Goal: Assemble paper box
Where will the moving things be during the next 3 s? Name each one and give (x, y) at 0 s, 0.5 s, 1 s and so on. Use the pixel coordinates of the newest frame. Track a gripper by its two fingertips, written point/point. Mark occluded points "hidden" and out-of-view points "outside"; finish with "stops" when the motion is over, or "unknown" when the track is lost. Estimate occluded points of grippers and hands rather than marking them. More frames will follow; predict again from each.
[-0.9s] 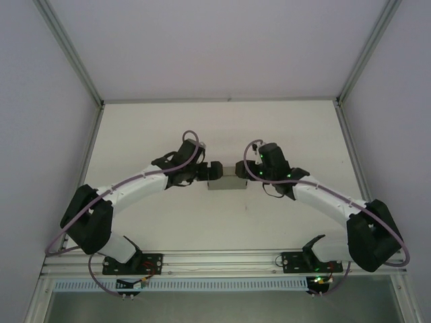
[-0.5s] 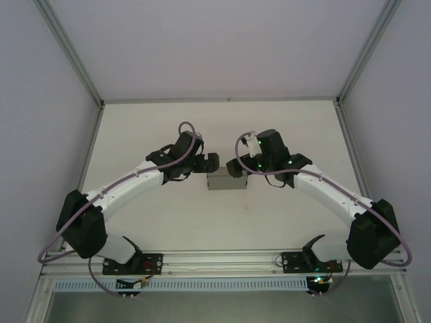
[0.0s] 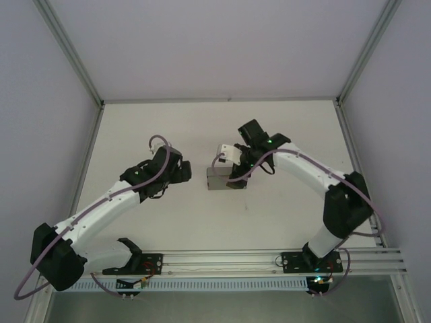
robot's left gripper: (159, 167)/(184, 166) (151, 169)/(177, 166) (148, 170)/(174, 167) (146, 171)/(172, 168) (141, 168)/(167, 163) (123, 167)/(144, 158) (128, 159)/(148, 154)
robot's right gripper: (227, 180)/(231, 157) (227, 183)/(228, 165) (231, 170)/(232, 157) (230, 185)/(233, 164) (231, 181)/(244, 159) (279, 156)/(302, 154) (287, 156)/(308, 159)

